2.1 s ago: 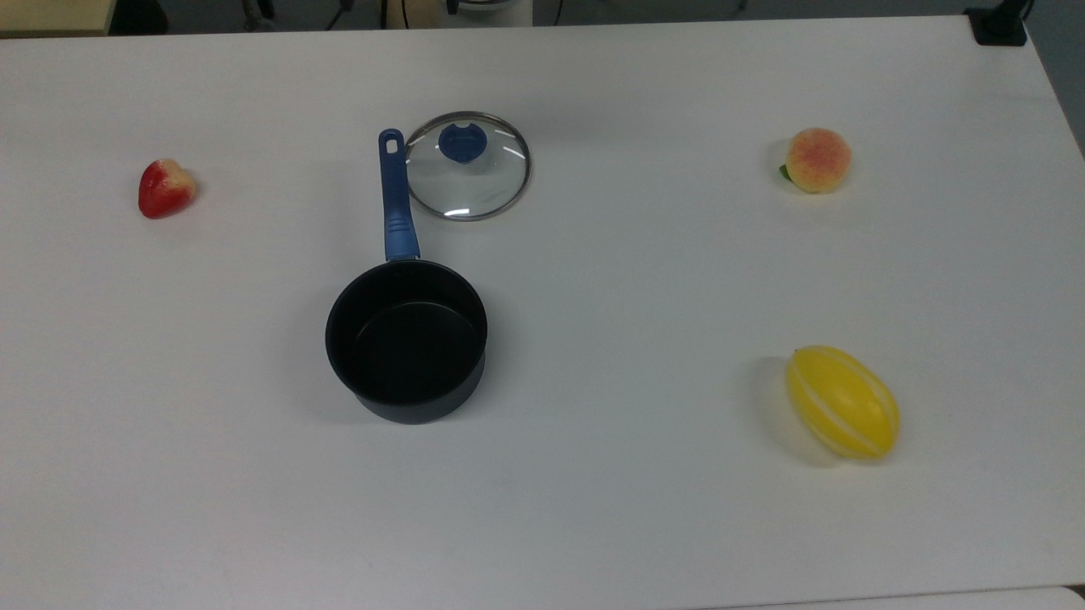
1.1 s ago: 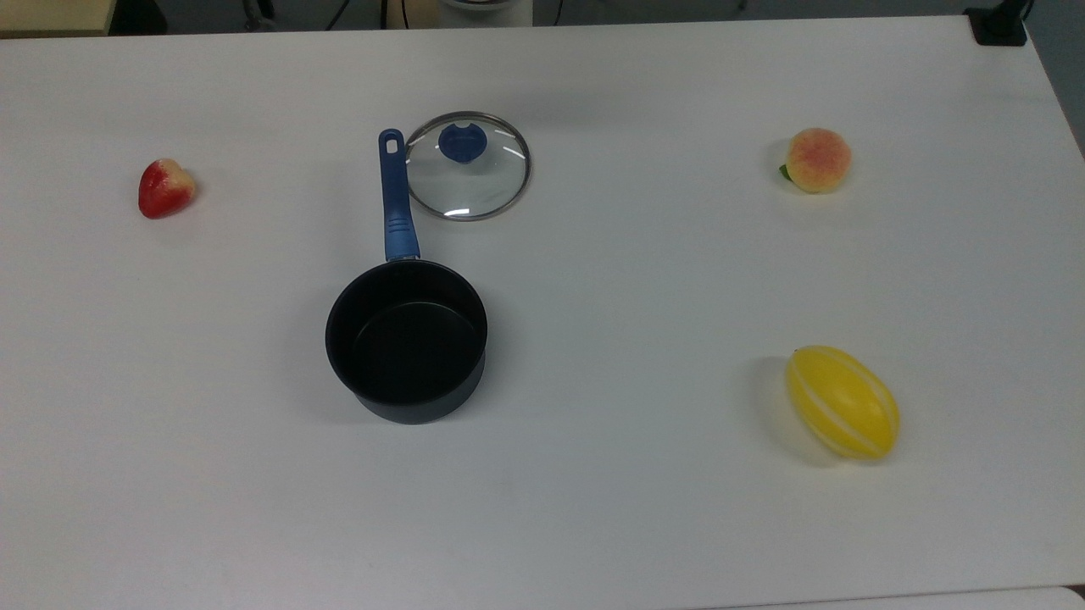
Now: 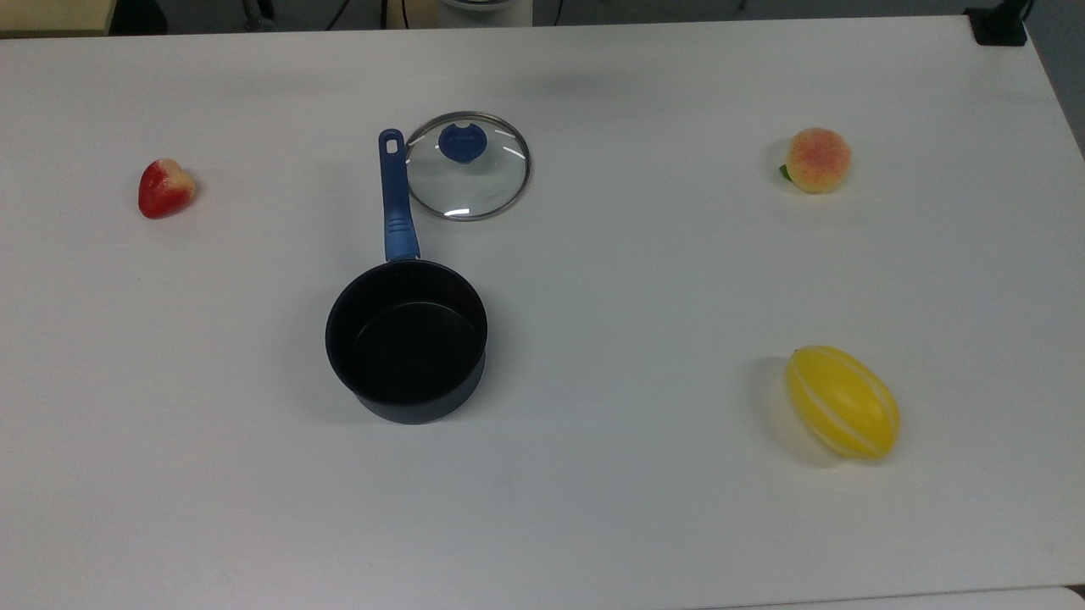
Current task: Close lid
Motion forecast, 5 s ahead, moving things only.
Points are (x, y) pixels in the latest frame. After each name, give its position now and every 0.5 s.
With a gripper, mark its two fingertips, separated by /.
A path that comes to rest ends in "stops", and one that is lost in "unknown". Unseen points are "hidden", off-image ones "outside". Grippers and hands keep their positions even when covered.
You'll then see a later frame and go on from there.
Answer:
glass lid with blue knob: (466, 166) (466, 166) (466, 166) (466, 166) (466, 166) (466, 166) (467, 166) (473, 163) (484, 153) (505, 123) (516, 108)
gripper: outside (451, 21)/(528, 12) (466, 76)/(538, 80) (439, 100)/(512, 107) (418, 118)/(489, 124) (427, 138)/(496, 143) (435, 146)/(498, 149) (444, 150)/(491, 152) (461, 136)/(507, 137) (479, 104)/(529, 104) (490, 82)/(547, 82)

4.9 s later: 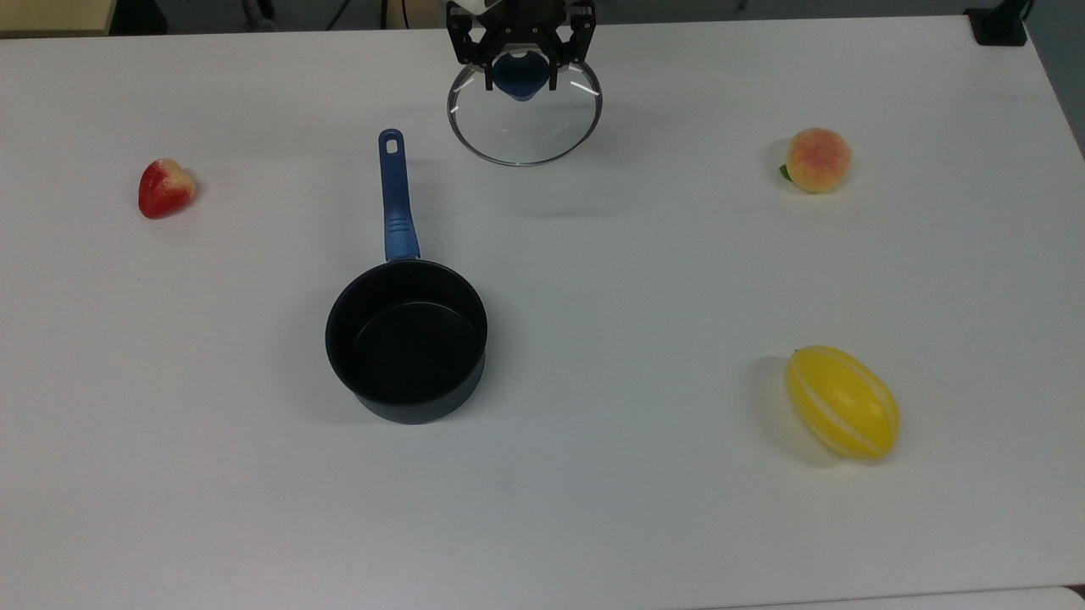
glass lid with blue knob: (524, 107) (488, 120) (433, 192) (411, 241) (400, 282) (405, 310) (408, 319) (407, 324) stops
gripper: (492, 83)/(548, 82) (452, 91)/(513, 92) (391, 165)/(451, 172) (366, 220)/(424, 229) (363, 257)/(420, 266) (372, 287)/(429, 296) (375, 294)/(431, 304) (372, 303)/(429, 313) (372, 306)/(429, 316) (371, 311)/(431, 322) (359, 306)/(441, 319)

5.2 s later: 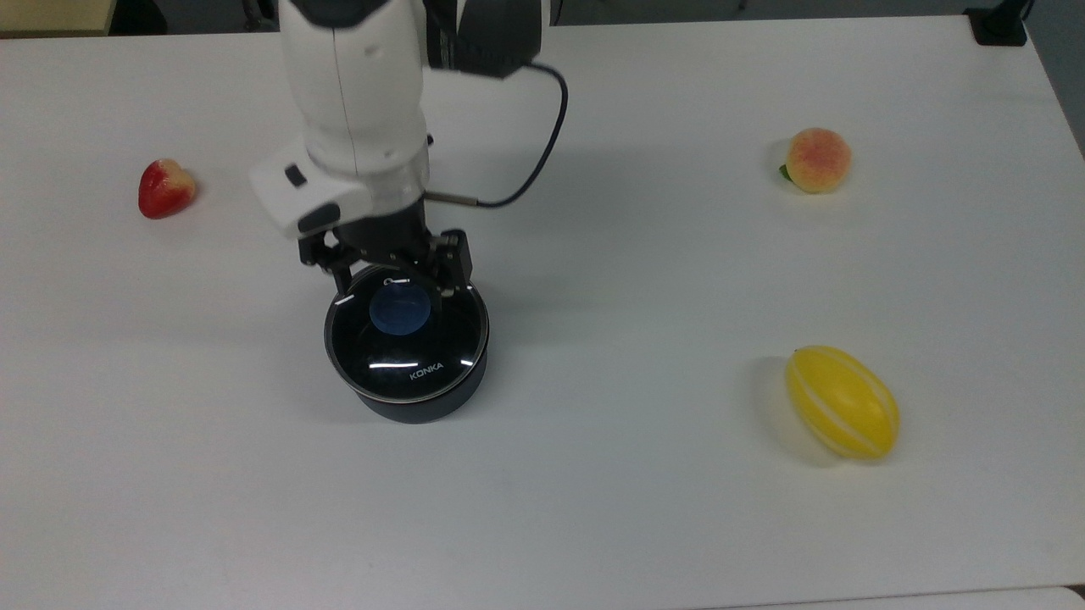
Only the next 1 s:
gripper: (350, 287)/(437, 301) (355, 116)/(448, 130) outside

